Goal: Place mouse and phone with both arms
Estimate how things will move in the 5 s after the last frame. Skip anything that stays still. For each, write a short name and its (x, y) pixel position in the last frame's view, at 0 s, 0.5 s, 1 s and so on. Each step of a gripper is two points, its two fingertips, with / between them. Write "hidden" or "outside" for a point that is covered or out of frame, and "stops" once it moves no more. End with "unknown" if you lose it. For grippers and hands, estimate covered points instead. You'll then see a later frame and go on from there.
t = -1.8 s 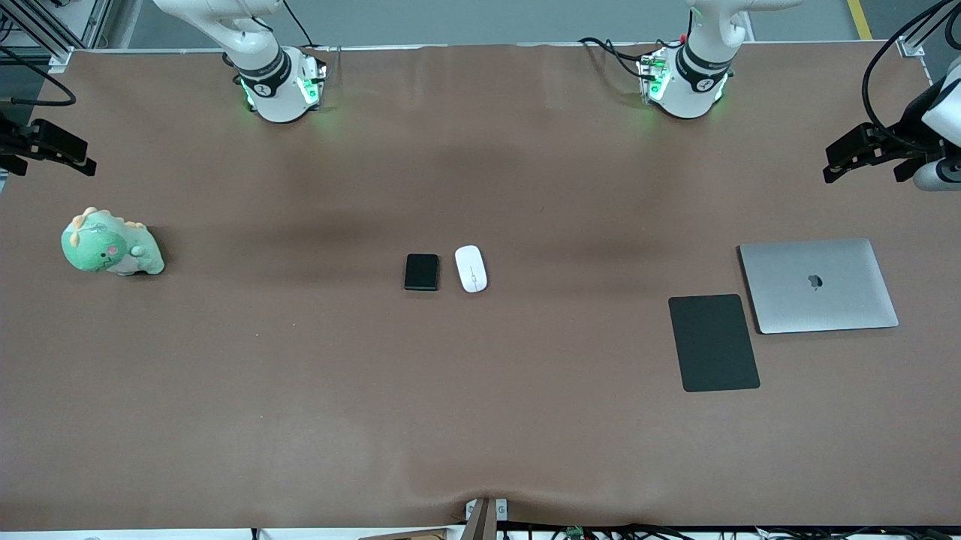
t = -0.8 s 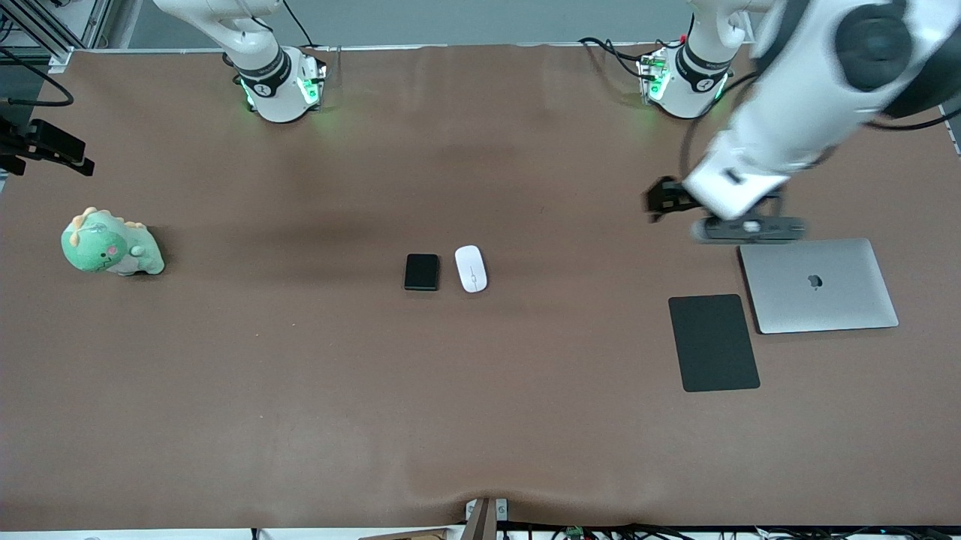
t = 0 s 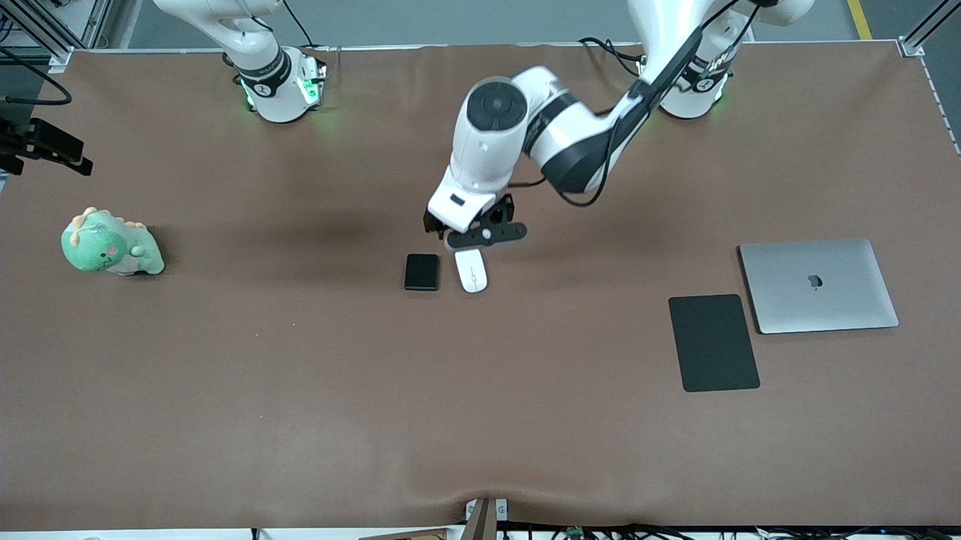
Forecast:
white computer mouse: (471, 268) (471, 268) (471, 268) (471, 268) (471, 269) (475, 277) hidden hidden hidden (722, 349) (722, 349)
robot's left gripper: (441, 236)/(486, 230) (446, 253)/(488, 247) (446, 261)/(485, 256) (451, 265)/(488, 259) (450, 269)/(486, 264) (456, 279)/(481, 276) (510, 300)/(539, 297) (652, 324)/(681, 327) (706, 339)/(734, 343) (708, 350)/(734, 354) (704, 349)/(738, 353)
robot's right gripper: (25, 169)/(89, 170) (23, 169)/(88, 169) (24, 171)/(89, 171) (27, 171)/(92, 171) (52, 188)/(112, 188) (62, 199)/(122, 198) (114, 219)/(164, 215) (174, 221)/(225, 210) (248, 246)/(296, 229) (299, 265)/(343, 250) (350, 274)/(391, 259)

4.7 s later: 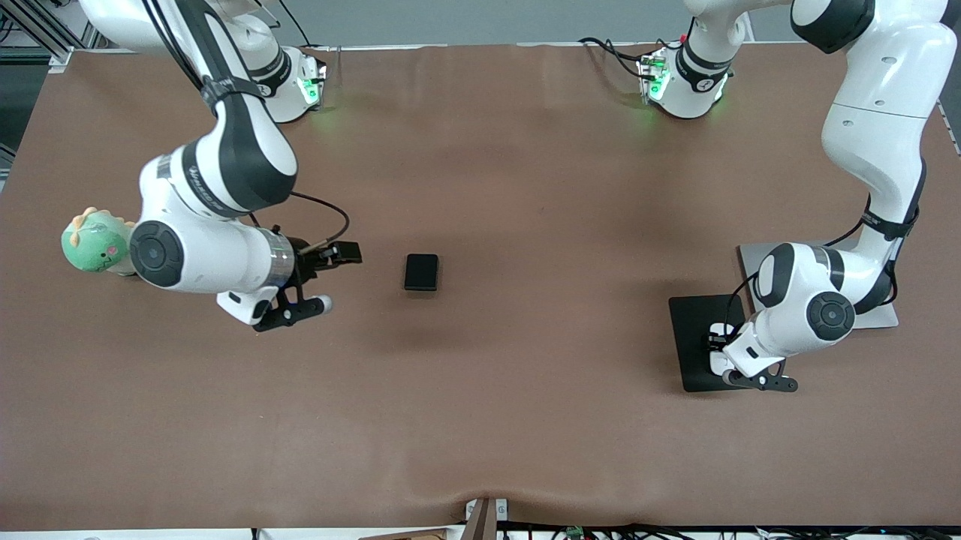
small black phone: (422, 272) (422, 272) (422, 272) (422, 272) (422, 272) (422, 272) (418, 272) (407, 274) (351, 271) (290, 266) (248, 267)
robot's left gripper: (708, 350)/(734, 354) (705, 353)/(746, 357) (738, 347)/(788, 353) (771, 301)/(830, 304) (782, 224)/(846, 229) (802, 191)/(867, 195) (800, 186)/(865, 188) (800, 186)/(864, 187) (804, 182)/(868, 185) (800, 178)/(864, 181) (806, 185)/(870, 189)
robot's right gripper: (318, 271)/(360, 257) (373, 270)/(412, 255) (400, 281)/(436, 266) (398, 270)/(435, 266) (406, 262)/(443, 261) (403, 263)/(441, 260) (409, 265)/(444, 263) (400, 260)/(431, 260) (335, 257)/(368, 259) (273, 251)/(306, 253) (234, 257)/(265, 256)

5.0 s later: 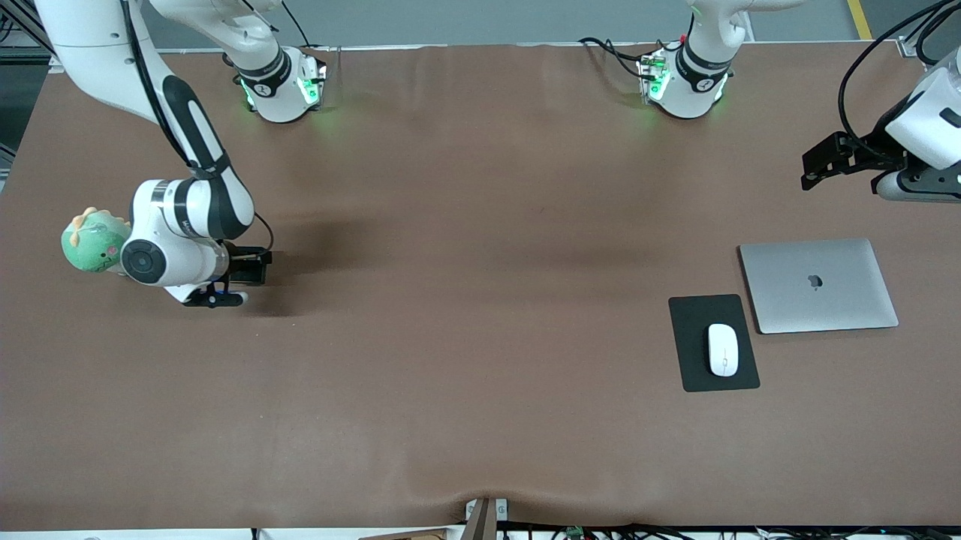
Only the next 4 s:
small black phone: (248, 267) (230, 264) stops
robot's right gripper: (233, 257)/(264, 256) (217, 255)/(246, 253) (210, 254)/(245, 253) (179, 262)/(218, 259) (103, 293)/(153, 286) (26, 315)/(90, 306) (4, 267)/(73, 255) (17, 215)/(82, 205) (33, 200)/(95, 190)

